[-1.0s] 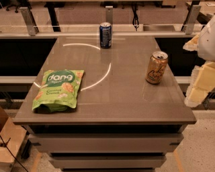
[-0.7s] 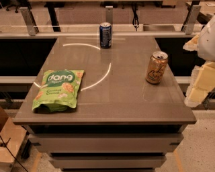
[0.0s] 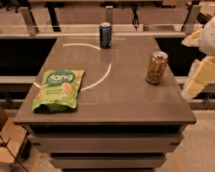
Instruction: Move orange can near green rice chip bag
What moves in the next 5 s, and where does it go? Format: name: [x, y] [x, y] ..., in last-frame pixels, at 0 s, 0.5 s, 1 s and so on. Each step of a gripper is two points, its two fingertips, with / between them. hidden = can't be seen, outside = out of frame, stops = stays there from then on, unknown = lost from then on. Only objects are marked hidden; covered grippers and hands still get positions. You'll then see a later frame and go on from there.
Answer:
orange can: [157, 68] [157, 68] [157, 68] [157, 68] [157, 68] [157, 68] [157, 68] [155, 66] [152, 61] [147, 58] [141, 54]
robot gripper: [185, 96]/[183, 42] [180, 89]/[182, 41] [176, 82]/[181, 40] [173, 79]/[180, 40] [170, 77]/[179, 40] [160, 75]/[169, 44] [150, 73]/[159, 48] [147, 67]/[153, 52] [144, 62]/[149, 47] [138, 59]/[143, 43] [132, 56]/[136, 40]

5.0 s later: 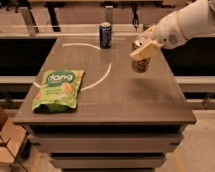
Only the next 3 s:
orange can: [141, 54] [122, 60] [102, 66] [95, 73] [87, 79] [87, 81] [87, 82]
robot gripper: [132, 56]/[136, 40] [113, 62]/[116, 45] [94, 69]/[96, 50] [86, 75]/[89, 57] [78, 82]/[81, 63] [78, 84]/[81, 65] [78, 85]/[81, 65]

